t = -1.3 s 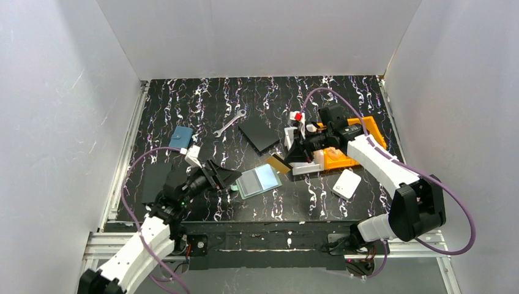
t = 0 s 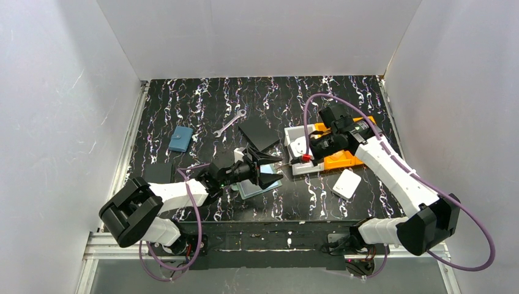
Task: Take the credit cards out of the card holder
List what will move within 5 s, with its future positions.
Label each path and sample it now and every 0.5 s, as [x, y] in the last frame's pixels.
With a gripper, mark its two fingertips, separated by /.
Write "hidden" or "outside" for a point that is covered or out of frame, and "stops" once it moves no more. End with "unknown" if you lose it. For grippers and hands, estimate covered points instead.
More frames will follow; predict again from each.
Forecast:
gold credit card: [283, 165] [284, 166] [285, 167] [281, 161] [276, 154] [284, 145] [290, 137] [290, 135] [295, 133] [303, 131] [310, 129]
robot's left gripper: [282, 174]/[282, 159] [283, 169]/[282, 166] [278, 169]/[278, 168] [272, 167]/[273, 167] [270, 158]/[271, 159] [278, 144]/[278, 144] [285, 141]/[285, 142] [283, 139]/[284, 140] [282, 140]/[283, 140] [267, 146]/[274, 150] [232, 165]/[243, 171]
robot's right gripper: [290, 163]/[290, 163] [291, 166]/[291, 166] [296, 180]/[289, 158] [306, 158]/[310, 143] [306, 151]/[309, 141] [296, 146]/[297, 139] [294, 136]/[292, 131] [293, 137]/[293, 136] [292, 136]/[292, 136] [297, 132]/[297, 132] [316, 129]/[316, 129]

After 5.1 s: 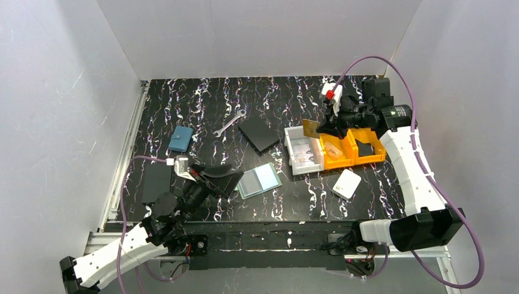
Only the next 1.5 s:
gold credit card: [312, 128] [338, 127] [342, 130] [342, 141]
robot's left gripper: [232, 164]/[243, 170] [231, 181]/[248, 185] stops
robot's right gripper: [316, 129]/[316, 129] [343, 125]/[343, 125] [346, 129]/[346, 129] [345, 142]/[345, 142]

